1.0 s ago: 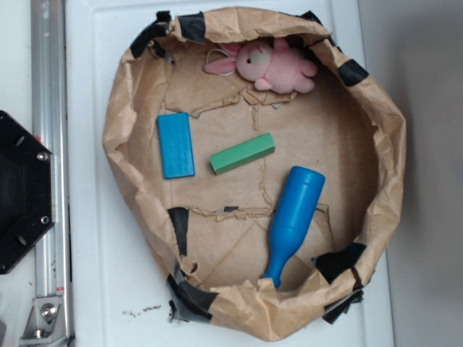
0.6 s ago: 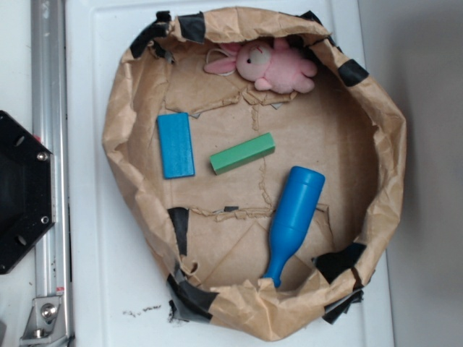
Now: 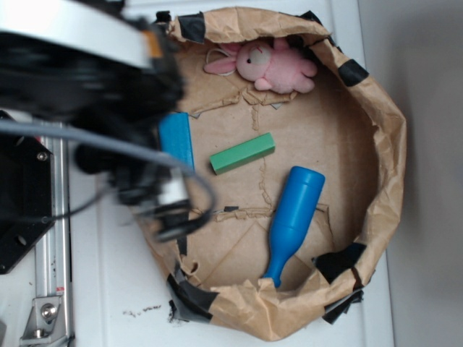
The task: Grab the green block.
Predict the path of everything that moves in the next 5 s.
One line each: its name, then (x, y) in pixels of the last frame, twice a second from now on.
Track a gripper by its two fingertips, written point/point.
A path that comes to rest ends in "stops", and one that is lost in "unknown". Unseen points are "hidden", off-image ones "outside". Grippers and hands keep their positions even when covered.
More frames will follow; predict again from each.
green block: (242, 153) (243, 153) (243, 154) (226, 161) (197, 173) (197, 173) (197, 173) (198, 175) (203, 179) (203, 184) (194, 190)
blue plastic bottle: (294, 220) (300, 221) (314, 225) (286, 228) (247, 230) (257, 231) (265, 231) (267, 231) (279, 231) (278, 232) (272, 231)
black robot gripper: (101, 119)/(98, 159) (266, 120)/(272, 162) (302, 134)/(311, 176) (266, 138)/(272, 177) (226, 142)/(230, 179) (211, 138)/(216, 172) (203, 135)/(210, 166) (202, 140)/(210, 174) (216, 146)/(229, 180) (220, 157)/(230, 188) (212, 169)/(220, 198)

